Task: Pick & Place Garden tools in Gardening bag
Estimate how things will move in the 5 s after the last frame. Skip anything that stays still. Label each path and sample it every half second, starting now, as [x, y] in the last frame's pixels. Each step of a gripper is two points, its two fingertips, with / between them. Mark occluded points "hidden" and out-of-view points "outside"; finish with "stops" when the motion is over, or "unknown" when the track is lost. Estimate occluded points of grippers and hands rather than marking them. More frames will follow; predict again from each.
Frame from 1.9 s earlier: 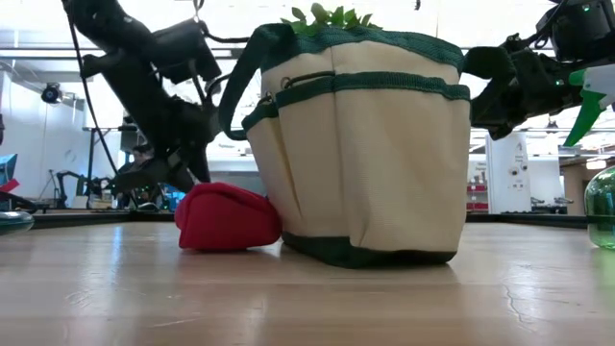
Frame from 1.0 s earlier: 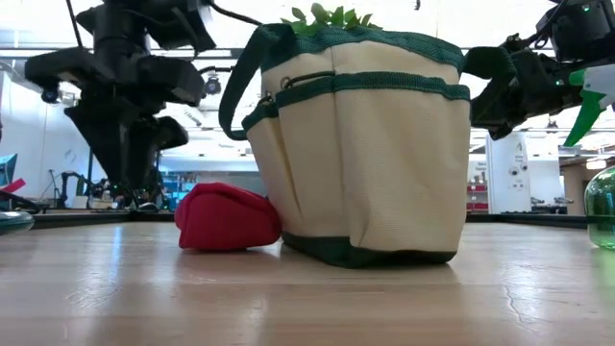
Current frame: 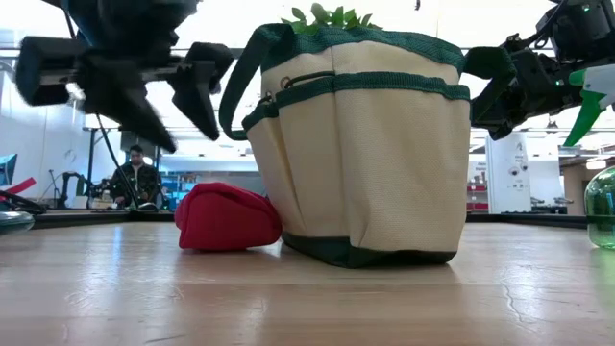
red-cuffed gardening gloves: [228, 217] [228, 217] [231, 216] [233, 215] [228, 214] [215, 216] stops
robot's left gripper: [217, 137]/[178, 150] [225, 171]/[174, 194] [241, 187]/[199, 219] [241, 183]/[200, 214] [228, 177]/[187, 206] [227, 111]/[191, 129] [226, 46]/[205, 45] [225, 51]/[219, 58] [221, 57]/[217, 70] [223, 56]/[222, 72] [224, 57]/[223, 72]
robot's right gripper: [434, 131]/[434, 131] [434, 131]/[434, 131] [434, 131]/[434, 131] [434, 131]/[434, 131] [434, 131]/[434, 131] [434, 131]/[434, 131] [431, 98]/[431, 98] [470, 66]/[470, 66] [584, 47]/[584, 47] outside [599, 66]/[613, 77]

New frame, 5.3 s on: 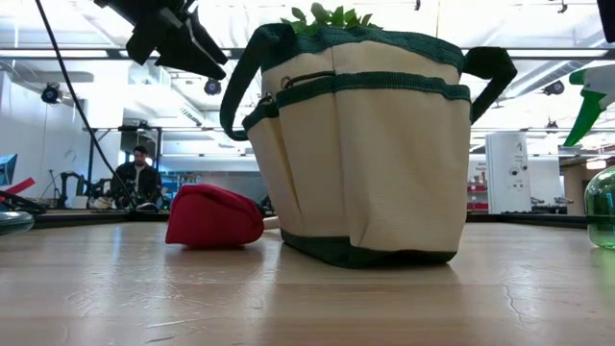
green spray bottle: [608, 167] [610, 167] [611, 164] [581, 131] [444, 44] [372, 30] [355, 63] [339, 74] [339, 90] [345, 109] [348, 127]
beige and green gardening bag: [361, 144] [361, 144] [361, 144] [361, 144] [361, 144] [354, 146] [337, 149] [335, 151] [337, 150] [344, 153] [351, 156]
robot's left gripper: [224, 56]/[223, 72] [224, 56]/[223, 72] [224, 56]/[223, 71] [226, 54]/[226, 68] [229, 58]/[227, 71] [230, 60]/[227, 71] [216, 81]/[209, 94] [220, 91]/[208, 101] [236, 94]/[213, 99] [262, 99]/[238, 107] [267, 94]/[241, 101]
robot's right gripper: [599, 81]/[613, 89] [600, 96]/[610, 102] [611, 128]/outside [599, 98]/[602, 99] outside outside [353, 32]/[358, 36] [338, 37]/[343, 40] [339, 58]/[344, 60] [343, 76]/[348, 78] [344, 92]/[348, 93]

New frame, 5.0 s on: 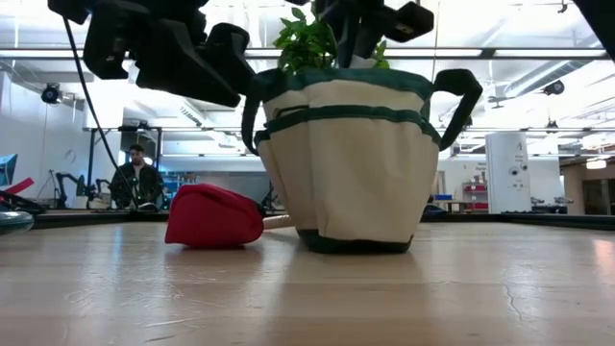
green spray bottle: [348, 126] [355, 137] hidden hidden hidden hidden hidden hidden hidden hidden hidden
robot's left gripper: [267, 94]/[241, 102] [267, 95]/[240, 103] [267, 95]/[240, 103] [265, 98]/[238, 106] [265, 98]/[238, 106] [266, 97]/[239, 104] [268, 93]/[242, 99] [268, 93]/[242, 100] [243, 108]/[218, 115] [221, 107]/[195, 110] [139, 130]/[93, 130]
robot's right gripper: [344, 92]/[348, 93] [357, 112]/[362, 113] [339, 102]/[354, 107] [342, 69]/[356, 76] [361, 57]/[367, 61] [385, 126]/[385, 127] [346, 156]/[346, 156] [327, 38]/[327, 38] outside outside [492, 20]/[492, 20]

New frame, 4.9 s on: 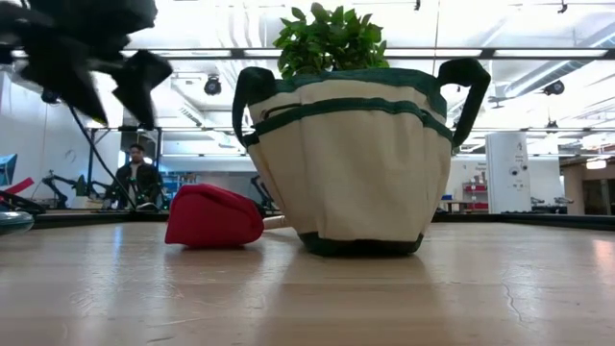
red-cuffed gardening gloves: [215, 216] [215, 216] [215, 216] [215, 216] [216, 215] [217, 214] [217, 212] [215, 152] [212, 92] [200, 52] hidden
robot's left gripper: [152, 125]/[112, 124] [128, 142]/[72, 147] [191, 135]/[140, 158] [207, 179]/[160, 207] [216, 170]/[172, 201] [227, 202]/[189, 231] [209, 216]/[203, 220] [205, 180]/[200, 184] [201, 92]/[197, 95] [189, 52]/[185, 54] outside
robot's right gripper: [485, 15]/[485, 15] [506, 55]/[506, 55] [500, 74]/[500, 74] [500, 70]/[500, 70] [499, 68]/[499, 68] stops

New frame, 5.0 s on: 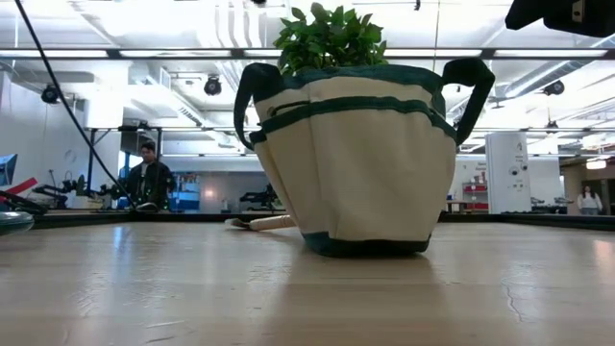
red-cuffed gardening gloves: hidden hidden [326, 25] [344, 43] [359, 63] [365, 75] [379, 72] [393, 75] stops
beige and green gardening bag: [355, 156] [355, 156] [355, 156] [359, 156] [362, 157] [363, 158] [366, 155] stops
robot's left gripper: outside outside [319, 23]/[317, 20] [326, 75]/[324, 71] [344, 101]/[343, 98] [344, 114]/[338, 105] [344, 115]/[330, 84] [327, 63]/[305, 22] [200, 56]/[161, 10] [76, 102]/[6, 51] [21, 183]/outside

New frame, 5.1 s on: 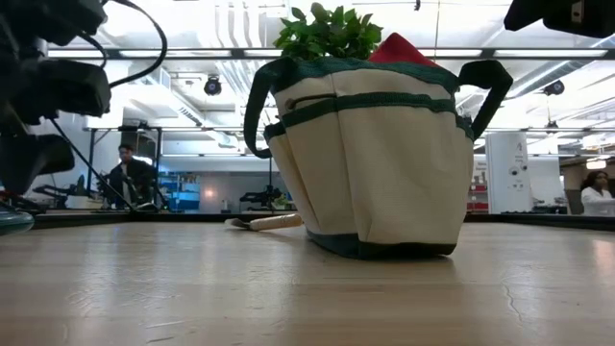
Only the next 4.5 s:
teal-handled garden tool: [10, 223] [10, 223] [10, 223] [10, 223] [10, 223] [13, 227] [20, 234] [25, 239] hidden hidden
robot's left gripper: [20, 187]/outside [72, 187]/[53, 154] [72, 190]/[64, 159] [23, 211]/[15, 185] [8, 222]/outside outside [9, 286]/[1, 275] [24, 282]/[1, 282] [17, 205]/outside outside

